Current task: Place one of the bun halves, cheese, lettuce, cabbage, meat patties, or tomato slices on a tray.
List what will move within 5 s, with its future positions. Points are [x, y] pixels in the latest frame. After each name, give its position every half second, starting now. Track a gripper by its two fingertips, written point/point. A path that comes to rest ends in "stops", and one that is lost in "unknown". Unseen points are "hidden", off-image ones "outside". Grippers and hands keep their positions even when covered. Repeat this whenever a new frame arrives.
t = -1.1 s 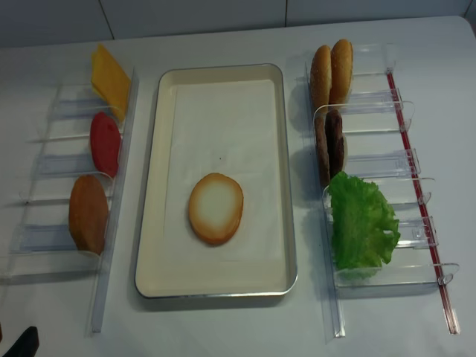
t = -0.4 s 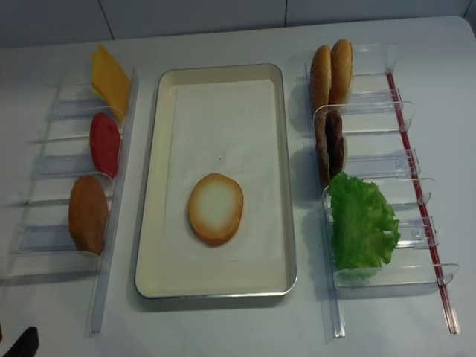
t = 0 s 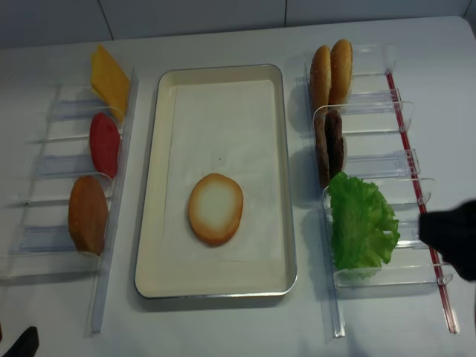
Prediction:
round green lettuce leaf: [348, 222] [348, 222] [348, 222] [347, 220] [326, 203] [270, 191] [195, 193] [186, 194] [203, 209] [212, 209] [215, 208]
right gripper: [422, 237]/[456, 263] [364, 232]/[399, 243] [338, 222]/[365, 231] [340, 207]/[353, 212] [323, 179]/[330, 185] [268, 162]/[274, 170] [192, 163]/[198, 171] [184, 165]/[189, 173] [211, 181]/[216, 187] [225, 185]/[231, 189] [225, 188]/[241, 188]

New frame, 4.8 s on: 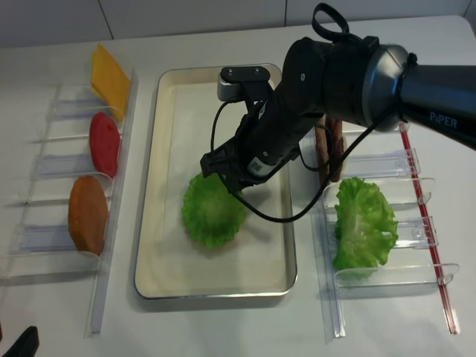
right gripper: [228, 187]/[234, 190] [222, 189]/[252, 185] [242, 185]/[277, 172] [269, 192]/[303, 178] [330, 244]/[363, 220] [409, 318]/[442, 275] outside outside outside outside outside

